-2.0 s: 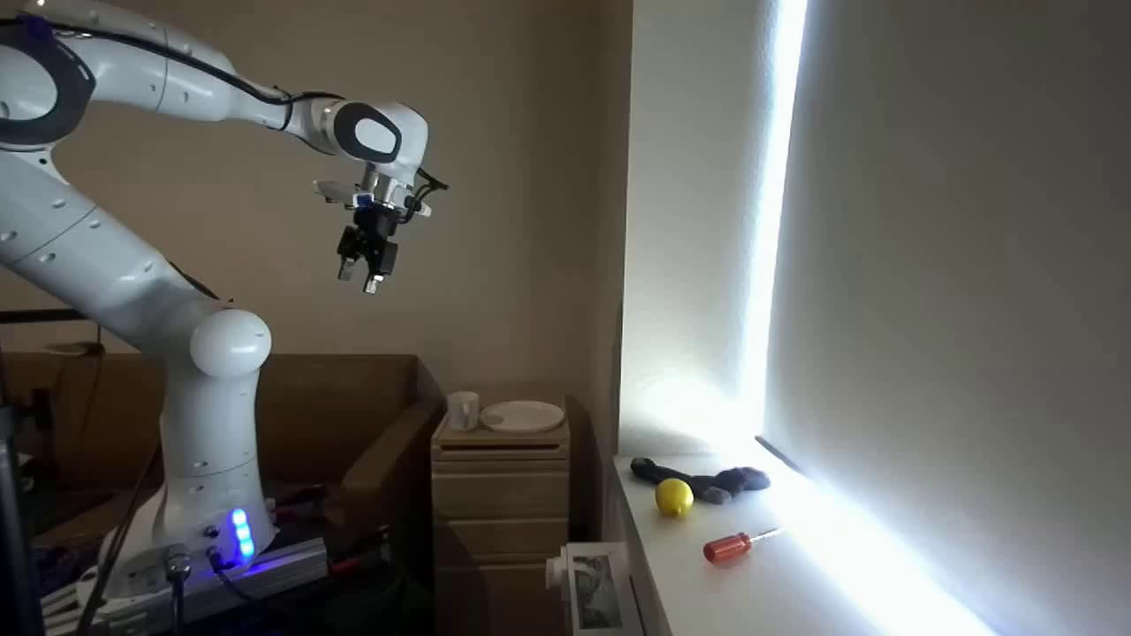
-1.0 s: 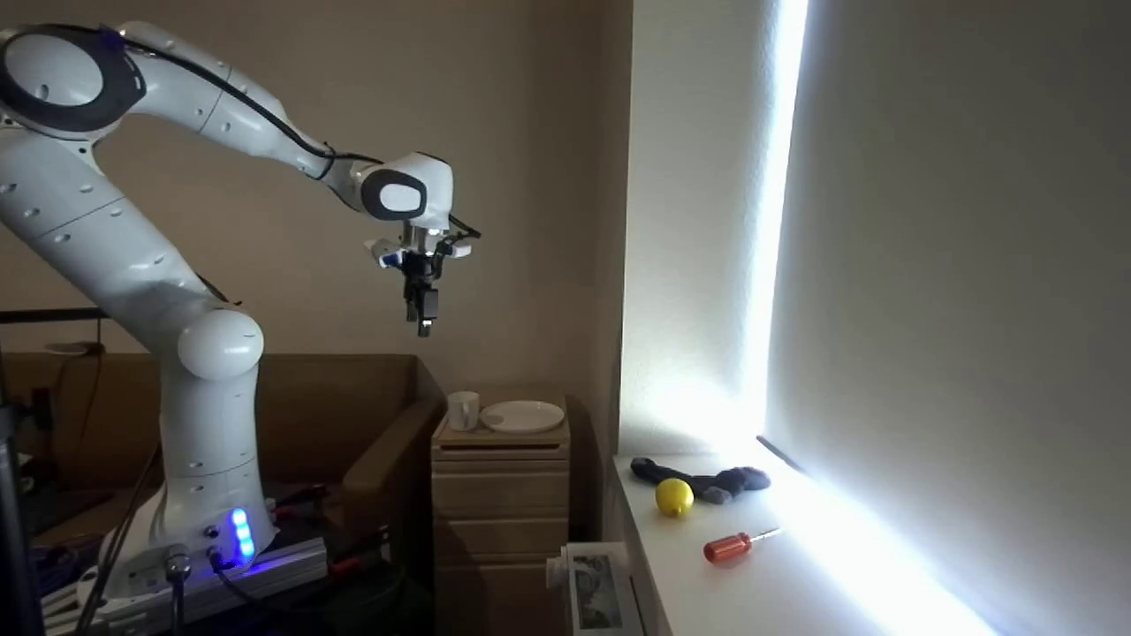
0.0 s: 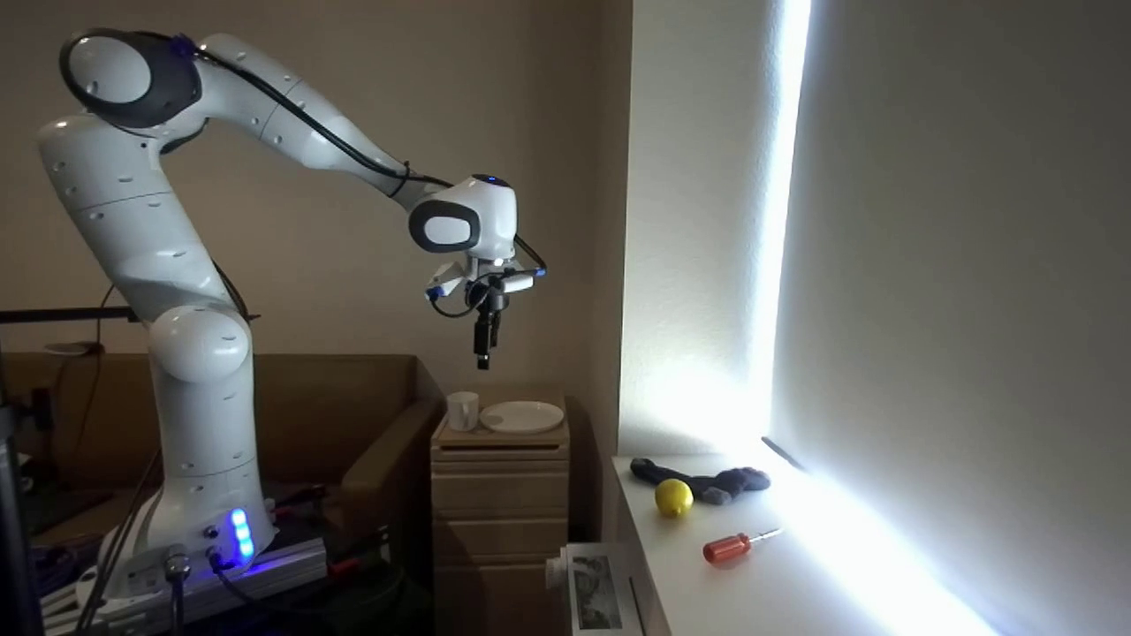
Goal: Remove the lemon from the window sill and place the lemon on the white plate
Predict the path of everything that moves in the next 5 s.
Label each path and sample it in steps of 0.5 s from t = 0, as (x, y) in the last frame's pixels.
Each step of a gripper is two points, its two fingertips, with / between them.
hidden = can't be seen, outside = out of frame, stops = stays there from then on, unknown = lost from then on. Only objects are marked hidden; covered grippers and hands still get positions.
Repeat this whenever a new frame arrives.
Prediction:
yellow lemon: (673, 496) (673, 496) (673, 496) (673, 496) (673, 496) (673, 496) (673, 496) (672, 496) (663, 489) (644, 469) (597, 436)
gripper: (484, 366)/(490, 346) (549, 391)/(567, 369) (568, 396)/(590, 375) (610, 447)/(640, 424) (624, 460)/(659, 439) (644, 489)/(683, 471) (655, 495)/(694, 478) (653, 508)/(692, 493) (658, 510)/(689, 498) (633, 483)/(660, 470) (587, 453)/(607, 437)

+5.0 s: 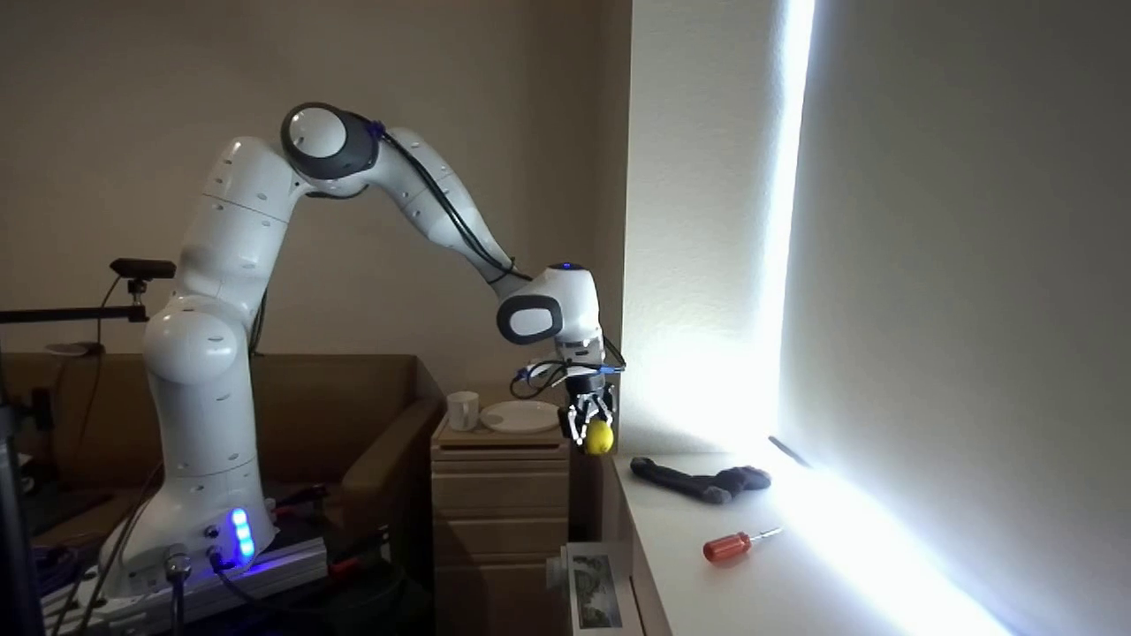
yellow lemon: (597, 436) (561, 383) (546, 394) (485, 372) (465, 355) (468, 348) (477, 351) (481, 358) (482, 369) (490, 357) (500, 378)
gripper: (587, 453)/(607, 437) (548, 397)/(565, 379) (537, 408)/(551, 391) (478, 386)/(481, 373) (456, 350)/(456, 337) (461, 367)/(461, 356) (478, 348)/(480, 337) (477, 370)/(480, 361) (479, 380)/(486, 370) (485, 368)/(494, 357) (495, 391)/(508, 382)

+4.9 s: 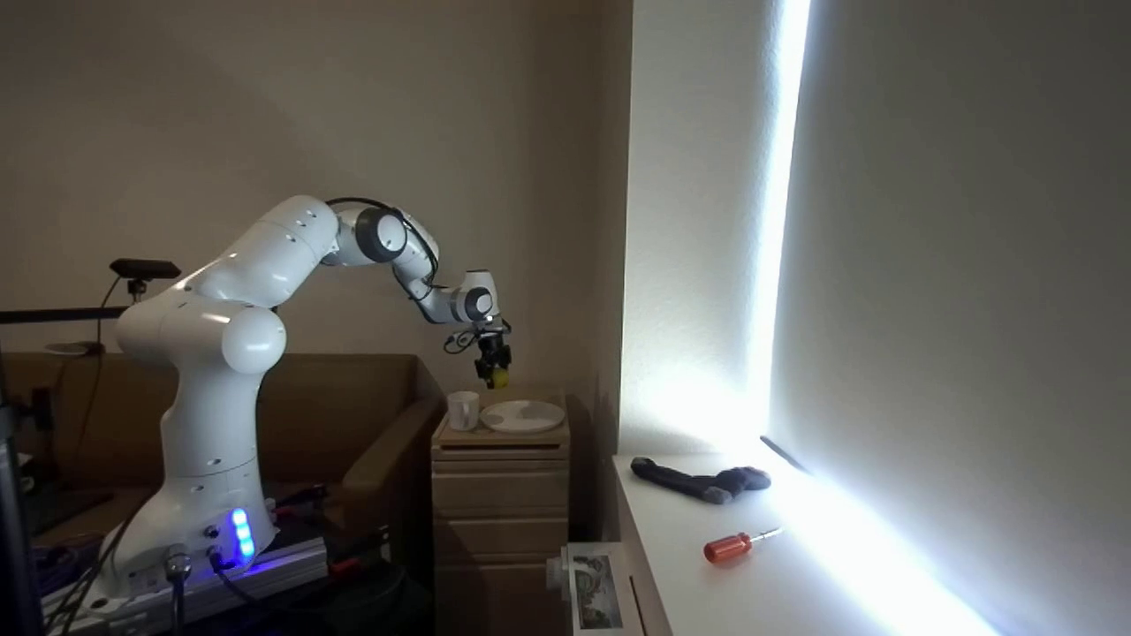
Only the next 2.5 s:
yellow lemon: (498, 376) (512, 391) (512, 401) (517, 408) stops
gripper: (493, 389)/(505, 380) (505, 401)/(520, 393) (505, 408)/(522, 401) (510, 419)/(528, 411) (508, 414)/(532, 405) (511, 393)/(535, 385)

